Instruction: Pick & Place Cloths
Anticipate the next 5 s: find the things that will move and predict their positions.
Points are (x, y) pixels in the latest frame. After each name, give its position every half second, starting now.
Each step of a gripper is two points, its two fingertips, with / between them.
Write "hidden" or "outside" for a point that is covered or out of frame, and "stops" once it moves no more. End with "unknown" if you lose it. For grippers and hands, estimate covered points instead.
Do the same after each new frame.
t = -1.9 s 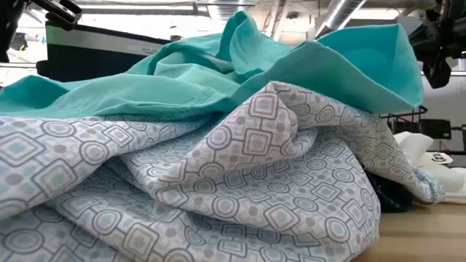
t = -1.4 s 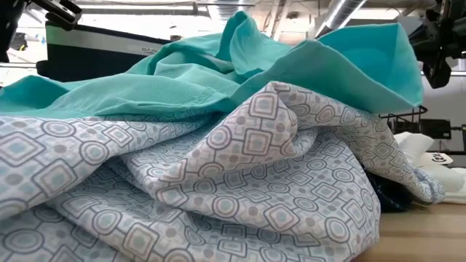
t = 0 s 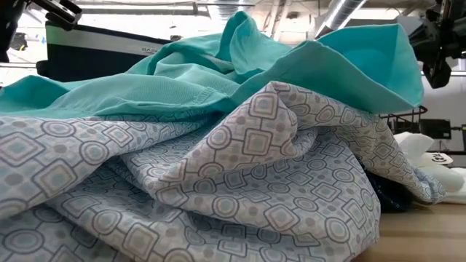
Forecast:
robot's left gripper: outside outside outside outside outside outside outside outside outside outside (217, 22)/(212, 2)
robot's right gripper: (384, 55)/(384, 55) (384, 55)/(384, 55) (384, 55)/(384, 55) (384, 54)/(384, 54) (383, 49)/(383, 49) (382, 14)/(382, 15) outside outside outside outside outside

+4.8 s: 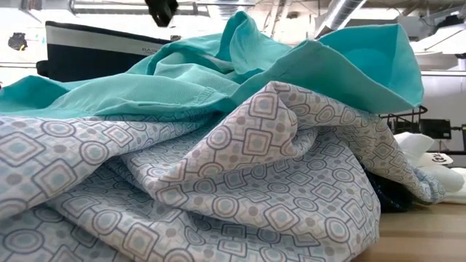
teal shorts: (229, 74) (229, 74) (229, 74) (225, 68) (219, 58) (212, 47) (191, 40) (165, 35) (140, 29) (131, 28) (127, 29)
robot's left gripper: outside (228, 3)/outside (202, 51)/(196, 37) (191, 96)/(184, 93) (194, 40)/(194, 40) outside outside outside outside outside outside
robot's right gripper: outside outside outside outside outside outside outside outside outside/(210, 7) (172, 19)/(194, 32) (171, 23)/(172, 24)

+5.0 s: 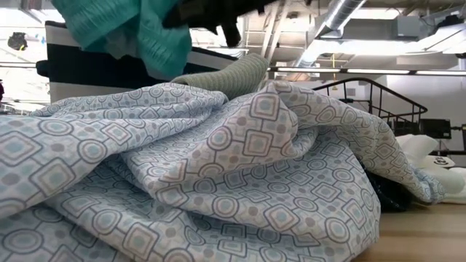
teal shorts: (127, 29) (179, 25) (230, 30) (282, 49) (305, 56) (328, 62) (329, 69) (331, 81) (318, 101) (316, 109) (320, 115)
robot's right gripper: (171, 23)/(172, 24) outside outside outside outside outside outside (326, 13)/(326, 13) (300, 77)/(300, 77) (301, 37)/(301, 37) (323, 109)/(323, 109)

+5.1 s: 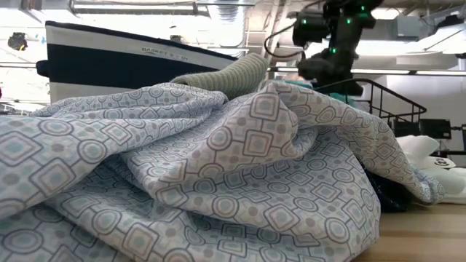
teal shorts: (320, 116) (324, 122) (325, 120) (325, 120) (327, 121) (330, 120) (335, 116) (342, 120) (356, 122) (370, 124) (375, 125)
black wire basket: (357, 130) (357, 130) (357, 130) (357, 130) (357, 130) (360, 130) (361, 130) (362, 130) (371, 129) (381, 127) (384, 127)
robot's right gripper: (320, 118)/(320, 118) (343, 149)/(343, 149) (327, 95)/(330, 97) (279, 80)/(284, 83) (327, 147)/(327, 147) (321, 135)/(321, 135) (267, 81)/(267, 81) (287, 145)/(287, 145) (318, 162)/(318, 162) (321, 114)/(324, 116) (345, 87)/(347, 92)

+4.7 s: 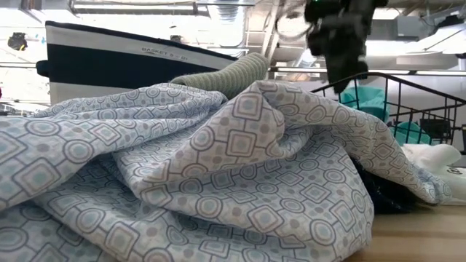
teal shorts: (375, 125) (377, 128) (382, 133) stops
robot's left gripper: outside outside outside outside (185, 29)/(180, 11) (183, 94)/(178, 91) (197, 106)/(205, 100) (215, 102)/(229, 95) (214, 135)/(226, 134) (223, 116)/(223, 116) outside
robot's right gripper: (331, 83)/(336, 92) (360, 129)/(360, 130) (361, 151)/(361, 151) (340, 87)/(343, 91) (337, 31)/(341, 46) (346, 35)/(347, 48) (352, 34)/(351, 46) (352, 34)/(351, 45) (350, 33)/(350, 44) (350, 33)/(350, 44) (338, 25)/(337, 36)

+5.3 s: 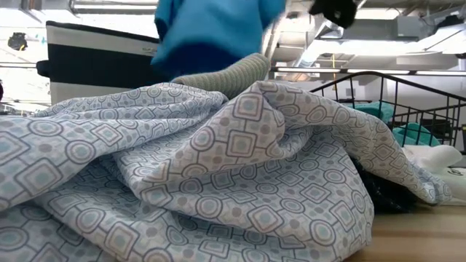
blue cloth: (212, 36) (189, 33) (166, 30) (134, 23) (135, 19) (141, 21) (199, 18) (301, 23) (347, 55) (371, 90) (371, 106)
robot's right gripper: outside/(310, 15) outside/(256, 8) outside outside outside outside outside outside (351, 9)/(351, 9) (350, 52)/(350, 52) (353, 120)/(353, 120)

